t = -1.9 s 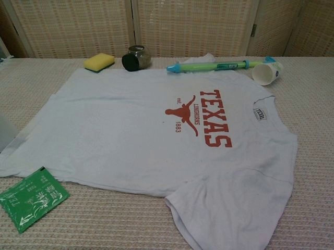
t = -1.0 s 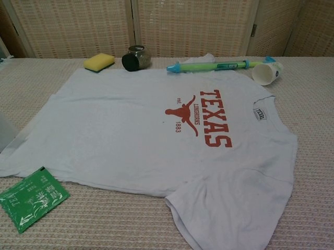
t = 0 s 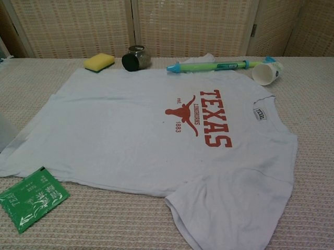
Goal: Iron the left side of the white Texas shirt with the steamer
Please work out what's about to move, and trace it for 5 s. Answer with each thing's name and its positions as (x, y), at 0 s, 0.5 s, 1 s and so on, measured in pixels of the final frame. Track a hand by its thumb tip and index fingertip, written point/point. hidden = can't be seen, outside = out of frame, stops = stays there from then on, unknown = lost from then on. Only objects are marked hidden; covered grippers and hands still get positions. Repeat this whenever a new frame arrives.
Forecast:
white handheld steamer iron: (1, 131) (1, 131) (4, 124) (7, 113) (14, 97) (56, 90) (102, 98) (108, 107) (87, 106) (61, 98) (108, 109)
left robot hand: outside outside outside outside outside outside (85, 99)/(96, 75) (94, 106)/(104, 87) (74, 107)/(82, 89) (49, 101)/(55, 84) (95, 110)/(103, 91)
right robot hand: outside outside outside outside outside outside (269, 162)/(223, 154) (259, 168)/(216, 159) (254, 170)/(213, 162) (254, 169)/(213, 161) (257, 167)/(215, 159)

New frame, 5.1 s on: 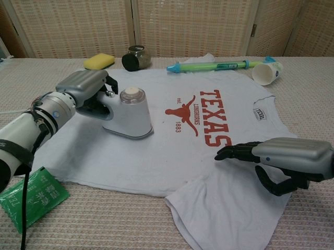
white handheld steamer iron: (121, 113) (97, 102) (54, 93) (79, 110) (82, 125) (60, 121) (23, 110) (59, 102) (104, 117) (66, 106) (25, 97)
left robot hand: (107, 112)/(116, 94) (85, 103)/(90, 86) (41, 97)/(45, 79) (63, 114)/(74, 91) (65, 125)/(78, 105) (42, 121)/(53, 102) (2, 112)/(11, 94) (44, 108)/(51, 85) (90, 118)/(99, 99) (52, 109)/(57, 90) (11, 103)/(15, 83)
right robot hand: (257, 167)/(216, 159) (256, 169)/(214, 161) (253, 168)/(211, 160) (257, 168)/(214, 159) (258, 169)/(215, 160) (258, 170)/(215, 161) (258, 170)/(215, 161) (263, 167)/(220, 158) (266, 167)/(223, 157) (263, 167)/(220, 156) (276, 162)/(231, 140)

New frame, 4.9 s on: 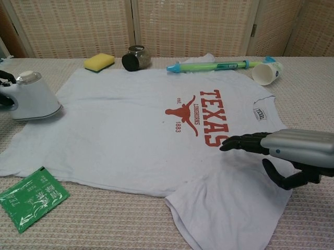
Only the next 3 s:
white handheld steamer iron: (28, 97) (13, 98) (8, 102) stops
right robot hand: (265, 160)/(221, 149) (322, 167)/(274, 103) (333, 152)/(304, 83) (333, 128)/(322, 62) outside outside outside

